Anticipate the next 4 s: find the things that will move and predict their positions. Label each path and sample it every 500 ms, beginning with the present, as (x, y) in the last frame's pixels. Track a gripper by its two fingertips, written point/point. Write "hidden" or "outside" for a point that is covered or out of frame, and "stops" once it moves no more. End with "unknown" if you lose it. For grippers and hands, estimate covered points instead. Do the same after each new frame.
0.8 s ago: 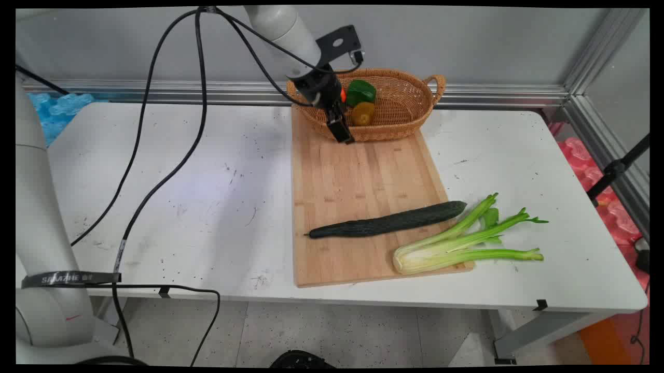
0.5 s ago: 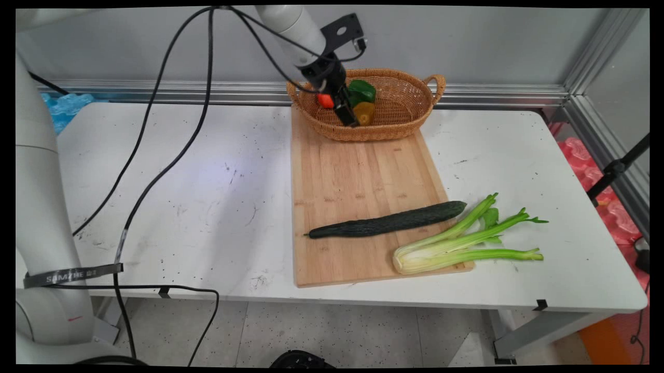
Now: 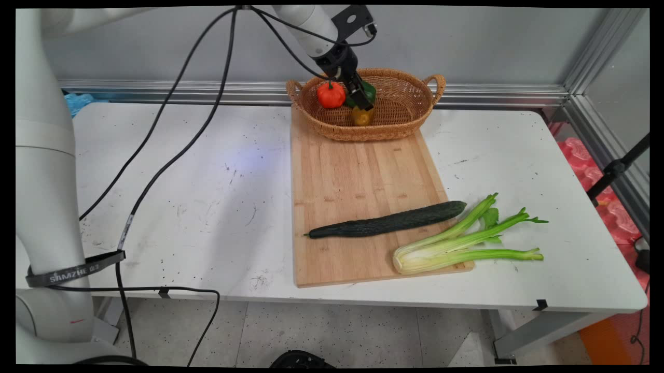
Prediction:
yellow-brown potato: (362, 114) (362, 114) (362, 115) (363, 115) (371, 111) (387, 95) (405, 97) (411, 124) (412, 151)
black robot gripper: (369, 109)/(360, 103) (373, 111)/(364, 105) (372, 115)/(363, 108) (372, 120)/(363, 111) (380, 115)/(370, 107) (395, 100)/(386, 90) (414, 103)/(404, 91) (418, 134)/(409, 119) (416, 161)/(410, 145)

